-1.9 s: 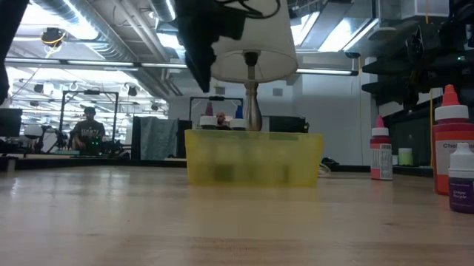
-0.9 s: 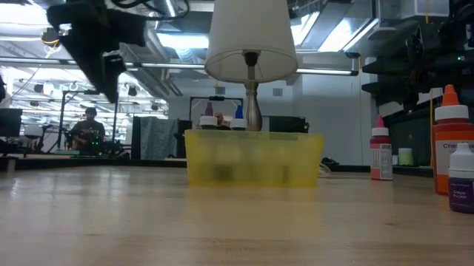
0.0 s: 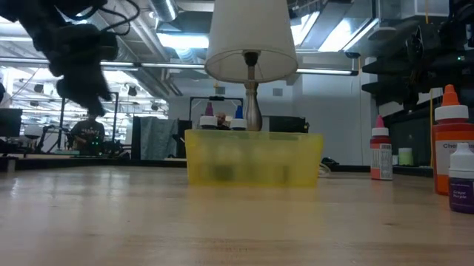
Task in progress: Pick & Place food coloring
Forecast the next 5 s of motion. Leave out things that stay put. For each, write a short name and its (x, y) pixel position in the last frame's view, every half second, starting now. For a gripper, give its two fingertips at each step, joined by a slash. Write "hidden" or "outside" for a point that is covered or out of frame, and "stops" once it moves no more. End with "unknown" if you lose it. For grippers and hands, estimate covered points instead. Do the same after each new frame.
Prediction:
robot's left gripper: (104, 116)/(109, 102) (130, 100)/(132, 83) (131, 86)/(133, 72) (128, 85)/(128, 70) stops
robot's right gripper: (367, 70)/(367, 88) (367, 70)/(367, 88) (367, 70)/(367, 88) (367, 70)/(367, 88) (367, 70)/(367, 88) (367, 70)/(367, 88) (367, 70)/(367, 88) (367, 70)/(367, 88) (367, 70)/(367, 88) (372, 38)/(370, 59) outside/(375, 22)

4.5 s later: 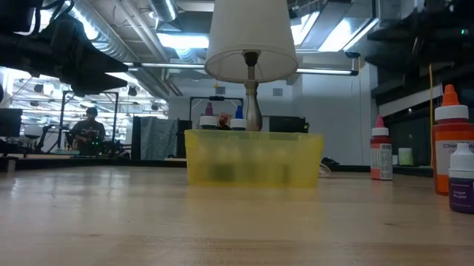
small grape purple food coloring bottle: (463, 180) (463, 180) (463, 180) (463, 180) (463, 180) (463, 180) (463, 180) (463, 180) (463, 180) (463, 180) (451, 170)
robot's right gripper: (372, 38)/(370, 59) outside/(375, 22) outside outside outside/(336, 4) outside/(370, 29) outside/(406, 92) outside/(413, 156) outside/(421, 172) outside/(443, 175) outside/(465, 176)

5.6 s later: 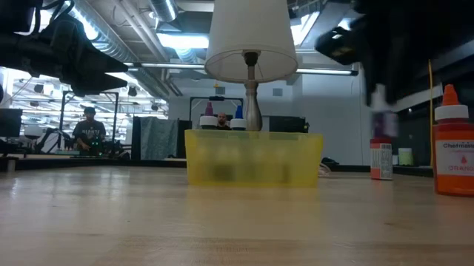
small grape purple food coloring bottle: (383, 113) (295, 91) (273, 112) (271, 145) (271, 159) (273, 168) stops
robot's right gripper: (392, 107)/(382, 109) (299, 81)/(295, 82) (273, 102)/(271, 103) (269, 142)/(268, 142) (275, 161)/(273, 161) (272, 160)/(270, 160) (272, 148)/(269, 148) (268, 120)/(264, 122) (309, 31)/(304, 53) outside/(389, 28) outside

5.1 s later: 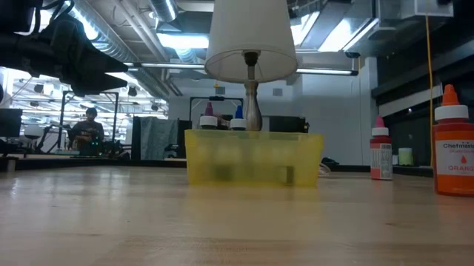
small dark food coloring bottle: hidden hidden hidden hidden hidden hidden hidden (367, 59) (304, 92) (288, 129) (295, 160)
robot's right gripper: outside outside outside outside outside outside outside (385, 51)/(380, 58) (313, 86)/(312, 90) (290, 125)/(288, 127) (298, 156)/(296, 156)

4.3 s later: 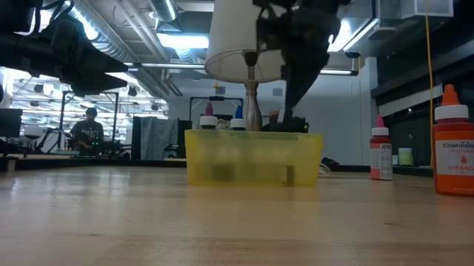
small dark food coloring bottle: (286, 115) (292, 151) (299, 166) (305, 169) stops
translucent yellow plastic bin: (253, 158) (253, 158) (254, 158) (259, 158) (262, 158) stops
robot's right gripper: (291, 107)/(290, 109) (296, 146)/(294, 146) (303, 163)/(300, 164) (308, 163)/(303, 164) (300, 142)/(295, 146) (284, 86)/(288, 97) (336, 17)/(339, 35) outside outside outside outside

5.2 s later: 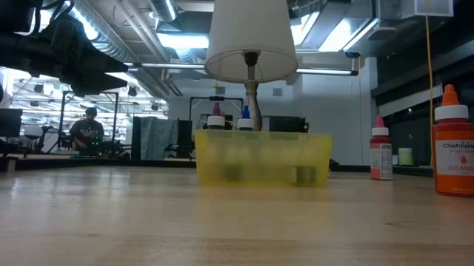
small white-capped food coloring bottle: hidden hidden hidden hidden hidden hidden (258, 110) (256, 121) (253, 132) (251, 143) (253, 156)
robot's right gripper: outside outside outside outside (352, 39)/(349, 44) (289, 77)/(289, 80) (259, 107)/(260, 109) (257, 124)/(258, 126) (263, 135)/(263, 136) (250, 134)/(252, 135) (251, 148)/(253, 148)

